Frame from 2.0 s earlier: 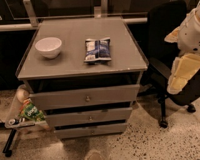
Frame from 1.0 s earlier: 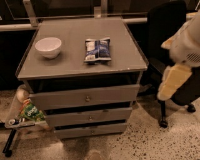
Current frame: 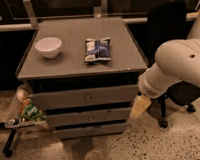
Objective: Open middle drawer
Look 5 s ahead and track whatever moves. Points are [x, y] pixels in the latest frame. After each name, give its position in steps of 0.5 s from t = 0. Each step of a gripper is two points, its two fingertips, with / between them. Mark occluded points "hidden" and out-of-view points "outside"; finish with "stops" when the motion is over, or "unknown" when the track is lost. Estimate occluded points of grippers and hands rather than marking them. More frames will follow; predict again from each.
robot gripper: [133, 118]/[139, 78] [122, 129]/[128, 92] [113, 135]/[120, 101] [107, 137]/[115, 106] [106, 137]/[113, 108] [105, 137]/[112, 110] [104, 134]/[111, 110] [105, 132]/[111, 110] [105, 130]/[110, 110] [104, 129]/[110, 111] [104, 132]/[110, 112]

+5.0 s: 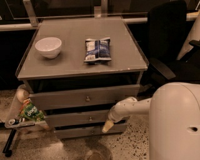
gray wooden drawer: [89, 116] [89, 119] [89, 121] [89, 121] [89, 122] stops
robot gripper: [104, 132]/[110, 112] [104, 138]/[110, 115] [104, 141]/[110, 117] [105, 143]/[111, 118] [105, 145]/[112, 118] [104, 143]/[111, 118] [103, 145]/[109, 120] [104, 146]/[109, 121] [104, 146]/[110, 120] [105, 145]/[111, 119] [106, 143]/[112, 116]

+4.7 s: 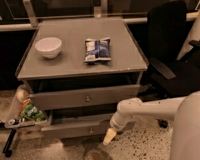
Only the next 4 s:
gray wooden drawer: [89, 123] [89, 123] [89, 123] [89, 123] [90, 124] [90, 126] [90, 129] [90, 131] [90, 132]
robot gripper: [106, 144]/[112, 118] [106, 142]/[113, 116] [104, 142]/[111, 118] [102, 145]/[109, 120] [101, 149]/[108, 123] [102, 151]/[109, 126] [103, 154]/[110, 128] [104, 157]/[111, 131] [106, 159]/[112, 134]

